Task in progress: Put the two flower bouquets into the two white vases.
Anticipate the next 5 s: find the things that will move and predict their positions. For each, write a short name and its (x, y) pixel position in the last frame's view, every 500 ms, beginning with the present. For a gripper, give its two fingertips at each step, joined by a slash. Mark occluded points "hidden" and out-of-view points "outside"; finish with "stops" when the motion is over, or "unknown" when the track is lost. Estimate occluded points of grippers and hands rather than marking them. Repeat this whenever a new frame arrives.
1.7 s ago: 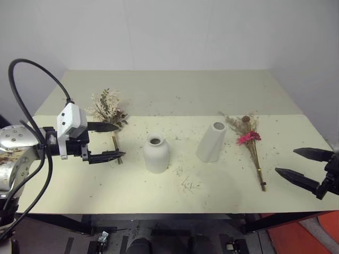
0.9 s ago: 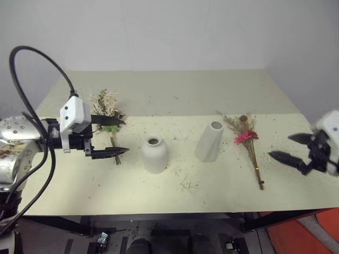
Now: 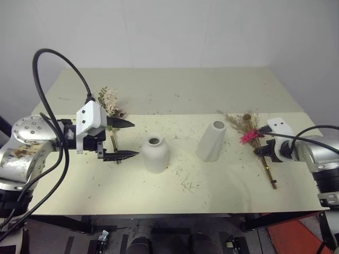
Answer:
bouquet with magenta daisies: (252, 140) (260, 102) (267, 65) (267, 44) (259, 50) (248, 58) (237, 69) (231, 80) (225, 96) (226, 102) (225, 99)
left gripper: (135, 125)/(140, 153) (134, 125)/(139, 152) (134, 124)/(139, 150) (133, 123)/(139, 150) (133, 124)/(139, 151) (134, 124)/(139, 151) (134, 124)/(140, 151) (134, 123)/(140, 150) (127, 117)/(137, 141) (111, 111)/(120, 119) (104, 128)/(119, 131)
right gripper: (254, 151)/(259, 148) (252, 119)/(257, 117) (251, 87)/(256, 86) (247, 69)/(251, 69) (240, 77)/(244, 76) (231, 86)/(235, 85) (221, 98)/(226, 97) (212, 110)/(224, 106) (206, 130)/(228, 121) (215, 160)/(231, 142) (213, 146)/(227, 126)

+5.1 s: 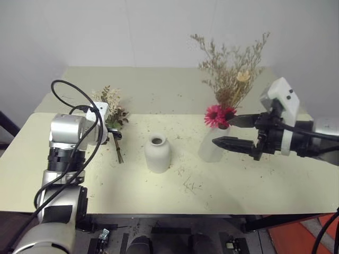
bouquet with pale pink roses: (111, 117) (111, 117) (111, 116) (91, 51) (108, 36) (133, 41) (147, 47) (153, 56) (155, 67) (154, 77) (150, 88)
left gripper: (103, 132)/(120, 135) (104, 131)/(121, 132) (107, 131)/(113, 131) (100, 71)/(104, 72) (121, 59)/(124, 60) (145, 67)/(148, 69) (158, 77)/(161, 79) (162, 89)/(165, 92) (163, 100)/(167, 103) (162, 111)/(165, 114) (158, 119)/(162, 125)
right gripper: (212, 140)/(227, 121) (209, 150)/(224, 131) (210, 151)/(225, 130) (221, 160)/(236, 137) (232, 161)/(250, 139) (238, 168)/(259, 146) (239, 172)/(261, 152) (239, 171)/(260, 150) (238, 169)/(260, 148) stops

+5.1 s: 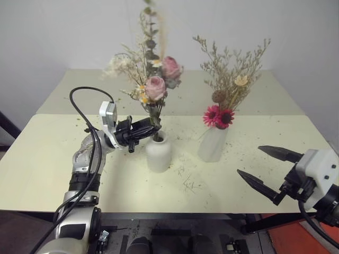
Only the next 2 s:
bouquet with pale pink roses: (149, 91) (140, 108) (140, 107) (139, 111) (138, 112)
left gripper: (157, 117)/(162, 127) (147, 123)/(159, 147) (131, 121)/(138, 140) (97, 113)/(108, 138) (96, 112)/(106, 137)
right gripper: (237, 169)/(257, 148) (237, 168)/(259, 146) (238, 168)/(259, 148) (273, 157)/(296, 138) (273, 156)/(293, 139)

